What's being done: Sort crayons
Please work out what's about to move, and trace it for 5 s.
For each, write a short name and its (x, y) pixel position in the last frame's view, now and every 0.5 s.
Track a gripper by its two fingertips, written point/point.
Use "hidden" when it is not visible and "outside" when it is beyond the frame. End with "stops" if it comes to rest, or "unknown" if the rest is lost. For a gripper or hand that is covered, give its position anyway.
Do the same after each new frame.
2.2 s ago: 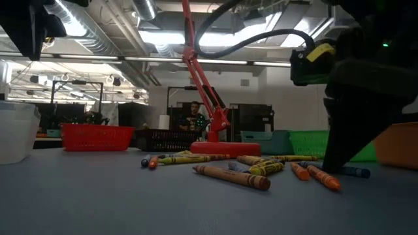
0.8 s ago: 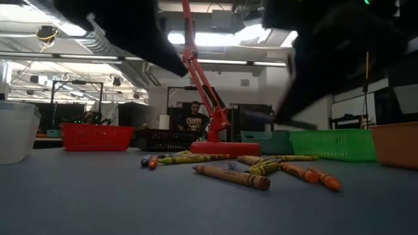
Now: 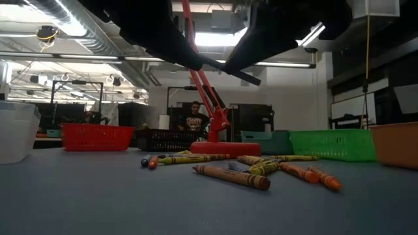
dark blue crayon: (228, 69) (220, 65) (222, 65) (210, 57) (184, 65) (134, 86) (101, 98) (101, 98) hidden hidden hidden
yellow crayon: (295, 158) (295, 158) (295, 158) (295, 158) (295, 158) (295, 158) (295, 158) (295, 158) (298, 158) (303, 159) (304, 159)
robot's left gripper: (201, 68)/(199, 65) (209, 60)/(208, 57) (209, 62)/(209, 61) (200, 58)/(199, 57) (183, 57)/(183, 57) (113, 88)/(113, 88) (97, 91)/(97, 91) (98, 91)/(99, 93) (106, 91)/(107, 93) (109, 91)/(110, 93) (109, 91)/(111, 93)
robot's right gripper: (229, 70)/(228, 69) (218, 63)/(217, 63) (218, 64)/(218, 64) (223, 66)/(222, 63) (269, 89)/(265, 83) (285, 123)/(279, 116) (299, 142)/(293, 137) (307, 158)/(301, 153) (306, 161)/(298, 157) (308, 162)/(301, 158) (302, 146)/(295, 144)

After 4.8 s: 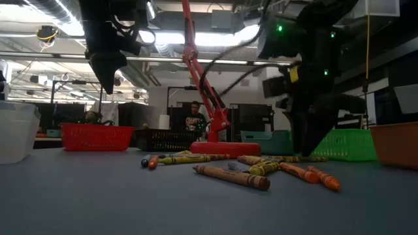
yellow crayon: (304, 159) (304, 159) (309, 160) (315, 160) (314, 153) (304, 136) (307, 107) (325, 92) (338, 112) hidden hidden
robot's left gripper: (109, 91)/(111, 93) (109, 91)/(111, 93) (110, 91)/(112, 93) (115, 92)/(116, 93) (140, 82)/(141, 81) (144, 72)/(146, 69) (145, 104)/(146, 102) (141, 121)/(146, 119) (136, 125)/(142, 122) (134, 125)/(141, 122) (140, 156)/(149, 155)
robot's right gripper: (305, 156)/(298, 153) (306, 149)/(298, 149) (314, 162)/(305, 160) (313, 164)/(306, 162) (308, 163)/(308, 163) (293, 147)/(292, 147) (298, 108)/(297, 108) (314, 90)/(313, 89) (326, 114)/(326, 113) (319, 114)/(319, 113) (317, 114)/(317, 111)

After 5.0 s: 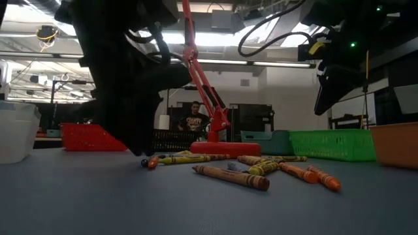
blue crayon: (146, 162) (121, 159) (164, 127) (206, 94) (243, 61) (253, 37) (254, 34) (262, 42) (281, 63) (300, 84) (359, 85)
red-orange crayon: (153, 163) (144, 161) stops
yellow-green crayon: (184, 160) (201, 161) (206, 162) (211, 163) (215, 163) stops
robot's left gripper: (140, 156)/(149, 155) (138, 162)/(146, 161) (144, 161)/(144, 161) (190, 135)/(190, 135) (255, 46)/(255, 46) (261, 24)/(261, 24) (261, 20)/(262, 19) (261, 21)/(262, 20) (260, 23)/(262, 20) (253, 44)/(259, 38) (248, 59)/(253, 54)
robot's right gripper: (317, 114)/(317, 111) (315, 114)/(315, 111) (302, 108)/(302, 109) (278, 78)/(276, 86) (270, 57)/(266, 67) (254, 21)/(248, 35) (252, 24)/(249, 31) (252, 29)/(251, 33) (253, 33)/(253, 35) (298, 86)/(297, 87) (377, 91)/(375, 93)

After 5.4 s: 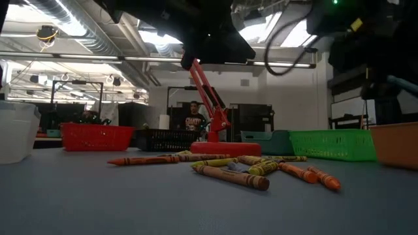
red-orange crayon: (144, 161) (144, 161) (144, 161) (144, 161) (144, 161) (146, 161) (145, 146) (102, 120) (31, 92) (2, 81) hidden
robot's left gripper: (248, 59)/(253, 54) (232, 85)/(237, 83) (189, 128)/(191, 128) (162, 138)/(164, 137) (150, 160)/(151, 161) (148, 168)/(149, 169) (147, 166)/(147, 166) (94, 92)/(94, 91) outside outside outside
robot's right gripper: outside outside outside/(412, 120) (417, 115)/(407, 121) (407, 114)/(397, 121) (407, 114)/(397, 121) (407, 114)/(397, 121) (407, 114)/(396, 121) (401, 113)/(391, 120) stops

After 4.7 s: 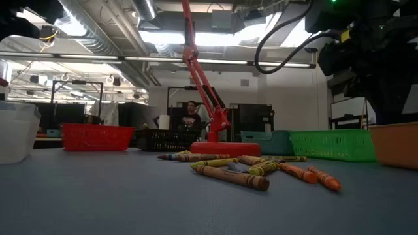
yellow crayon: (283, 159) (283, 159) (283, 159) (283, 159) (283, 159) (285, 159) (289, 154) (295, 131) (300, 107) (325, 108) hidden
robot's left gripper: outside outside (73, 58)/(71, 56) (90, 55)/(89, 52) (104, 61)/(104, 58) (127, 64)/(128, 62) (138, 106)/(140, 106) (152, 122)/(155, 122) (157, 123)/(160, 123) (169, 123)/(171, 122) (171, 132)/(172, 132)
robot's right gripper: (398, 113)/(388, 120) (395, 112)/(386, 120) (334, 91)/(326, 101) (291, 111)/(286, 112) (294, 155)/(289, 152) (297, 166)/(294, 164) (298, 166)/(296, 166) (301, 150)/(300, 150) (305, 109)/(304, 109) (332, 109)/(332, 108) (333, 110)/(333, 108)

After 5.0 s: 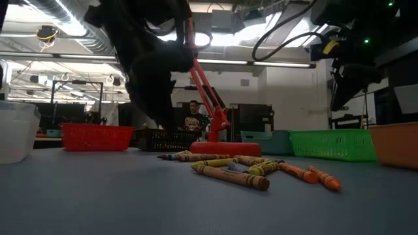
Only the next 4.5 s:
brown crayon: (184, 157) (184, 157) (185, 157) (186, 157) (187, 157) (193, 150) (206, 133) (242, 97) (248, 83) (249, 83)
robot's left gripper: (171, 132)/(172, 132) (165, 154)/(166, 155) (166, 154)/(167, 154) (166, 158)/(167, 159) (165, 159)/(165, 160) (166, 159)/(166, 159) (186, 136)/(186, 136) (224, 104)/(225, 103) (238, 89)/(238, 89) (237, 89)/(238, 89)
robot's right gripper: (333, 110)/(333, 108) (333, 111)/(332, 107) (333, 111)/(332, 107) (333, 111)/(332, 107) (333, 110)/(331, 107) (309, 102)/(309, 102) (275, 84)/(274, 88) (259, 84)/(258, 88) (261, 82)/(258, 87) (261, 82)/(259, 84)

